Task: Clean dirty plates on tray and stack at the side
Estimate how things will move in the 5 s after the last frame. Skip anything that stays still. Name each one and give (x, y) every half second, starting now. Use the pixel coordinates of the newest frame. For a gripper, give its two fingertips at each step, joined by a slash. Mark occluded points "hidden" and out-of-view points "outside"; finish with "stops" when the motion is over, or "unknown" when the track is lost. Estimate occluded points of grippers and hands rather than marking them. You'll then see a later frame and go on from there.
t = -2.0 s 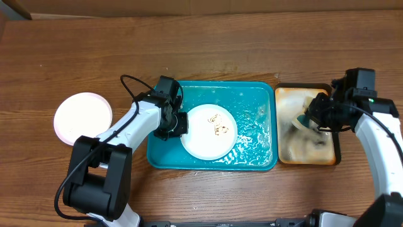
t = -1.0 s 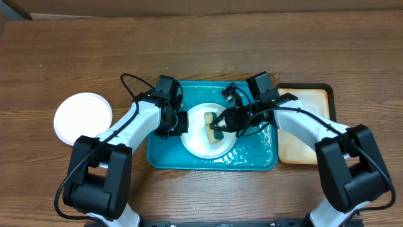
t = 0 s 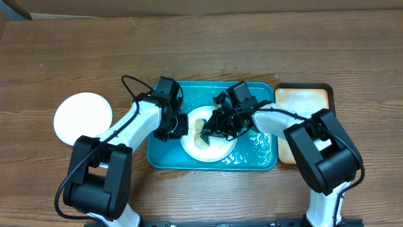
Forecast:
green and yellow sponge: (201, 133) (227, 124) (237, 111) (195, 124) (200, 147) (225, 131) (236, 112) (209, 122) (196, 134) (208, 134) (228, 121)
robot's right gripper: (206, 133)/(206, 133) (230, 124)/(230, 124) (240, 107)/(240, 107) (197, 124)/(197, 124) (195, 150)/(195, 150) (232, 132)/(232, 132) (245, 115)/(245, 115) (200, 116)/(200, 116) (190, 147)/(190, 147) (214, 130)/(214, 130) (230, 123)/(231, 123)

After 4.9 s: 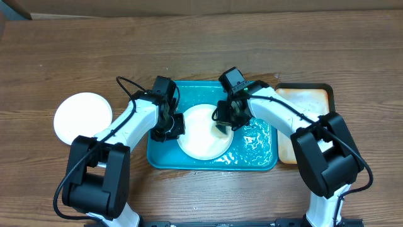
white plate: (205, 132) (199, 121) (192, 110) (186, 101) (180, 92) (183, 86) (181, 83) (181, 82) (186, 85) (201, 91) (216, 97)
green and yellow sponge: (222, 124) (252, 107) (283, 91) (302, 88) (304, 105) (312, 119) stops
robot's left gripper: (177, 138)/(177, 138) (178, 135)/(178, 135) (167, 116)/(167, 116) (164, 98)/(164, 98) (154, 89)/(154, 89) (172, 76)/(172, 76) (172, 72)/(172, 72) (173, 71)/(173, 71) (180, 72)/(180, 72) (182, 75)/(182, 75) (196, 89)/(196, 89)
robot's right gripper: (227, 123)/(227, 123) (240, 92)/(240, 92) (284, 75)/(284, 75) (306, 82)/(306, 82) (302, 102)/(302, 102) (318, 118)/(318, 118) stops

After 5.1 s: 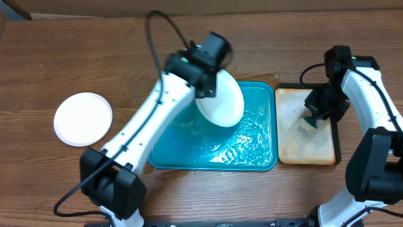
white plate: (219, 98) (186, 101) (198, 112) (199, 113) (200, 113) (170, 112) (139, 111) (108, 114) (72, 130) (79, 121) (82, 117)
robot's left gripper: (193, 87)/(193, 87) (135, 83)/(135, 83) (137, 104)/(148, 99) (164, 118)/(178, 114) (175, 122)/(176, 122) (179, 115)/(180, 115) (129, 103)/(129, 103) (86, 140)/(86, 140) (63, 158)/(63, 158) (73, 153)/(73, 153) (74, 142)/(74, 142)

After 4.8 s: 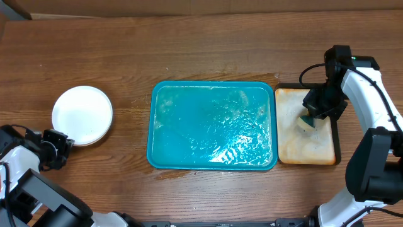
green and yellow sponge: (308, 120) (308, 120) (308, 120) (312, 112) (305, 112) (308, 123) (304, 129) stops
robot's left gripper: (73, 142)/(73, 142) (73, 146)/(73, 146) (69, 159)/(74, 136) (109, 126)/(123, 110) (147, 123)/(172, 116) (147, 122)/(173, 117) (147, 122)/(173, 116) (150, 121)/(175, 116) (157, 118)/(183, 115) stops
robot's right gripper: (313, 116)/(314, 116) (313, 116)/(313, 117) (313, 117)/(313, 117) (317, 110)/(317, 110) (299, 105)/(299, 105) (317, 127)/(317, 127) (304, 120)/(327, 129) (306, 100)/(330, 109) (329, 89)/(364, 97) (338, 130)/(380, 137) (336, 131)/(381, 138)

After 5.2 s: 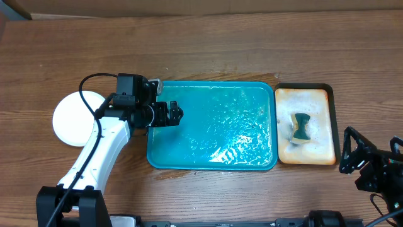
robot's right gripper: (335, 131)/(382, 138) (334, 132)/(381, 139) (325, 146)/(369, 154) (327, 136)/(372, 142) (337, 146)/(386, 148) (347, 195)/(397, 193) (338, 178)/(385, 176) (308, 130)/(346, 127) (298, 124)/(330, 122) (284, 132)/(315, 127) (283, 133)/(314, 127)

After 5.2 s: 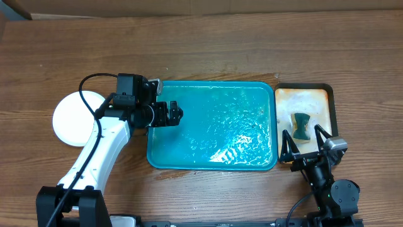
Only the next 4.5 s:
robot's left gripper: (156, 116)/(182, 114) (156, 116)/(182, 114) (149, 119)/(176, 119) (132, 75)/(164, 80) (107, 55)/(149, 62) (107, 112)/(146, 117) (110, 124)/(145, 125) (113, 130)/(147, 130) (116, 134)/(149, 133) (116, 134)/(149, 133)

